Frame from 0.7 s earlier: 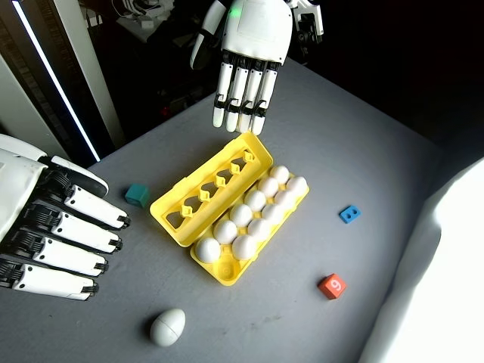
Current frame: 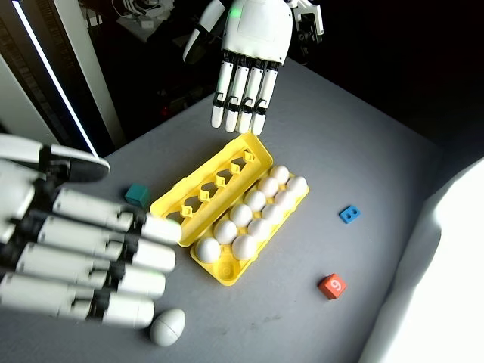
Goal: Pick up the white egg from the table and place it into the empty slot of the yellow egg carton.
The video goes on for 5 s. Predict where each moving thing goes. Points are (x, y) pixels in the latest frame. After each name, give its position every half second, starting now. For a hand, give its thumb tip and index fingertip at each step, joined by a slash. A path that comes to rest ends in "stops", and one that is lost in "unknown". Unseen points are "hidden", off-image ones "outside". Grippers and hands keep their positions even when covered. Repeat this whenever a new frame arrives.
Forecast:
left robot hand: (108, 168)/(180, 233) (118, 217)/(170, 293) (137, 252)/(180, 329) (162, 280)/(205, 349) (165, 297)/(199, 354) (167, 300)/(192, 343) (166, 307)/(190, 339) (177, 301)/(200, 327) (190, 292)/(214, 313) (231, 249)/(255, 271) (243, 239)/(266, 266)

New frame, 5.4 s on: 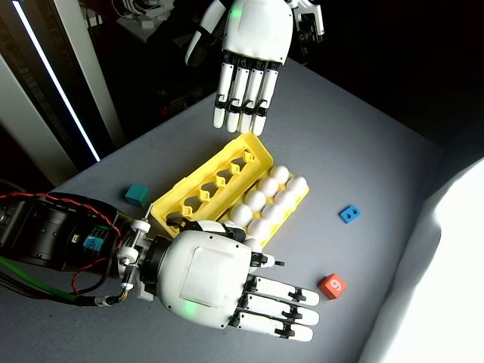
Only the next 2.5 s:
white egg: (247, 253) hidden hidden hidden (227, 267) (227, 267)
left robot hand: (244, 235)/(265, 263) (240, 236)/(262, 265) (236, 237)/(258, 268) (231, 226)/(263, 274) (193, 234)/(233, 290) (152, 243)/(196, 301)

